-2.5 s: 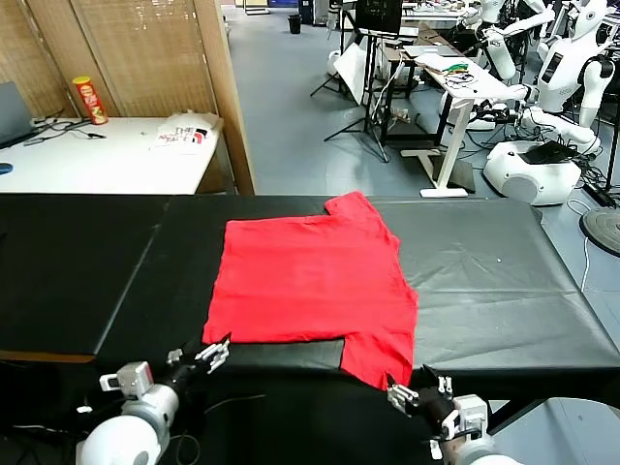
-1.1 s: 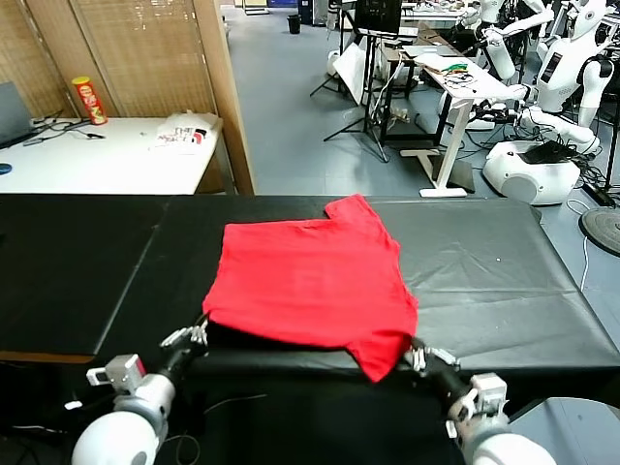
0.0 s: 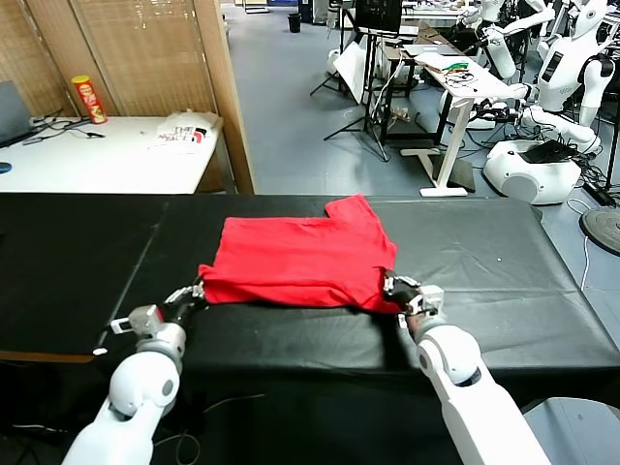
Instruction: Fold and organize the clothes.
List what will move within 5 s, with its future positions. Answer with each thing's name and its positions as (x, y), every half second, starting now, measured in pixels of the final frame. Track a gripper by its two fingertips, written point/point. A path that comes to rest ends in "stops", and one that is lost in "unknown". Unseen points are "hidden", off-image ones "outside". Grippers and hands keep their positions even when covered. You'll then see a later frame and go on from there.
red T-shirt: (307, 260) (307, 260) (308, 260) (308, 261) (308, 262) (308, 262) (308, 263) (309, 269) (310, 276) (309, 285) (309, 294)
robot's left gripper: (203, 276)/(207, 275) (189, 292)/(222, 287) (192, 300)/(224, 294) (210, 299)/(216, 299) (202, 296)/(208, 295) (197, 300)/(226, 295) (209, 301)/(211, 300) (204, 310)/(207, 310) (198, 325)/(201, 325) (186, 335)/(205, 336) (163, 285)/(201, 283)
robot's right gripper: (383, 268)/(374, 269) (405, 288)/(372, 295) (399, 303)/(375, 308) (392, 301)/(389, 301) (393, 300)/(390, 301) (392, 300)/(389, 301) (395, 300)/(393, 301) (409, 306)/(406, 307) (413, 326)/(410, 326) (419, 339)/(398, 344) (426, 262)/(389, 269)

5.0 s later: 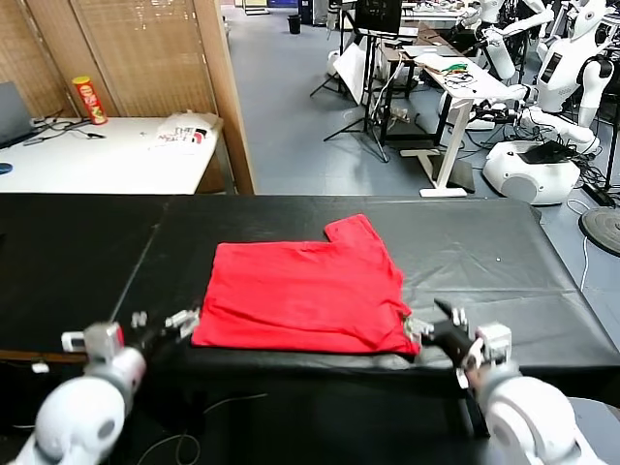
red T-shirt: (309, 294) (309, 294) (309, 294) (309, 294) (309, 294) (308, 292) (305, 292) (302, 301) (304, 311) stops
robot's left gripper: (163, 285)/(201, 283) (178, 237)/(211, 233) (202, 245)/(232, 242) (215, 247)/(244, 243) (231, 244)/(235, 243) (228, 238)/(231, 238) (208, 244)/(211, 244) (198, 266)/(201, 266) (203, 287)/(206, 288) (201, 304)/(217, 306) (184, 280)/(219, 280)
robot's right gripper: (426, 262)/(389, 269) (391, 212)/(360, 217) (380, 223)/(351, 226) (384, 227)/(356, 229) (373, 229)/(368, 229) (370, 216)/(368, 216) (387, 225)/(384, 225) (398, 257)/(395, 258) (402, 283)/(399, 283) (408, 292)/(391, 296) (421, 256)/(387, 262)

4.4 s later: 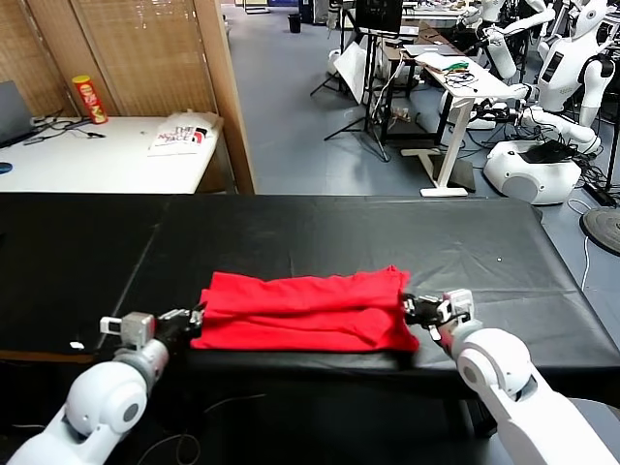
red T-shirt: (305, 313) (305, 313) (305, 313) (305, 313) (303, 311) (303, 310) (304, 310) (305, 310) (266, 307) (242, 304) (253, 299)
robot's left gripper: (205, 304)/(213, 305) (183, 285)/(219, 287) (197, 281)/(230, 279) (214, 278)/(218, 278) (207, 268)/(214, 268) (189, 275)/(223, 274) (198, 300)/(228, 297) (208, 308)/(224, 306) (198, 297)/(201, 297) (140, 273)/(144, 274) (239, 273)/(242, 273)
robot's right gripper: (402, 293)/(394, 296) (425, 261)/(391, 267) (409, 264)/(377, 267) (399, 268)/(388, 269) (394, 268)/(387, 269) (417, 268)/(384, 270) (414, 263)/(380, 267) (410, 263)/(376, 267) (413, 264)/(379, 268) (411, 268)/(376, 272) (418, 274)/(383, 277)

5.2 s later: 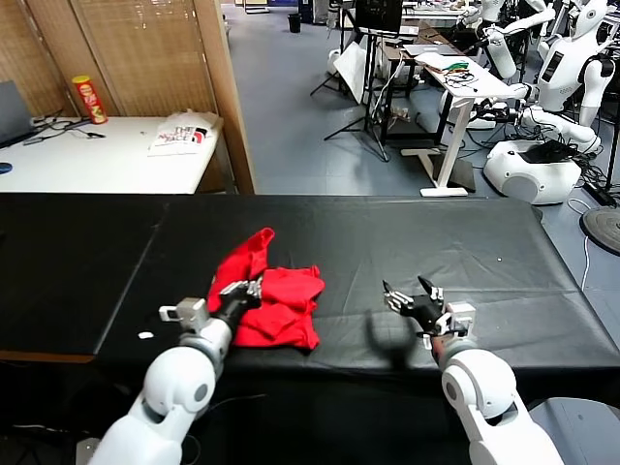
red T-shirt: (263, 296) (263, 299) (265, 303) (264, 305) (264, 305) (264, 305) (264, 305) (255, 303) (200, 296) (143, 281) (173, 281)
robot's left gripper: (261, 272)/(265, 272) (271, 283)/(275, 283) (281, 289)/(297, 288) (240, 264)/(275, 263) (194, 282)/(230, 280) (200, 295)/(226, 283) (211, 304)/(227, 290) (219, 293)/(221, 292) (161, 284)/(164, 283) (100, 244)/(104, 244) (194, 257)/(198, 258)
robot's right gripper: (418, 276)/(383, 279) (415, 276)/(380, 279) (408, 278)/(374, 282) (353, 270)/(321, 280) (329, 278)/(298, 296) (333, 272)/(300, 285) (336, 267)/(302, 279) (346, 268)/(311, 280) (358, 272)/(323, 281) (357, 274)/(323, 283) (370, 277)/(336, 286)

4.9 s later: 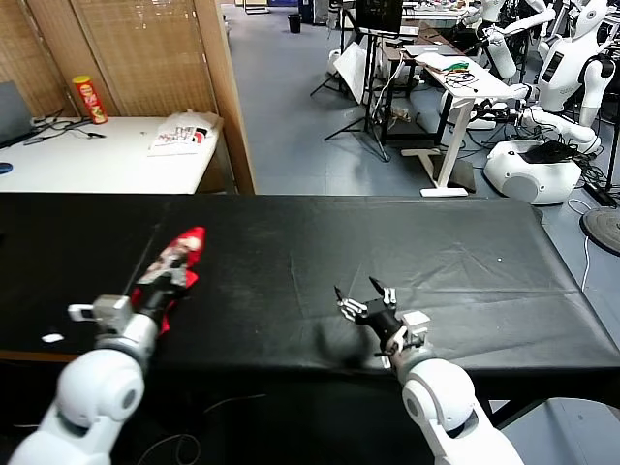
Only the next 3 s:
red T-shirt: (167, 278) (197, 292) (227, 306) (227, 306) (232, 308) (275, 314) (284, 315)
robot's left gripper: (171, 253)/(175, 254) (258, 273)/(269, 273) (246, 266)/(285, 274) (234, 272)/(273, 278) (222, 274)/(262, 279) (214, 274)/(254, 278) (204, 284)/(244, 287)
robot's right gripper: (367, 277)/(332, 285) (364, 283)/(330, 292) (324, 299)/(292, 307) (288, 323)/(263, 329) (276, 326)/(274, 326) (337, 320)/(334, 320) (388, 305)/(353, 313)

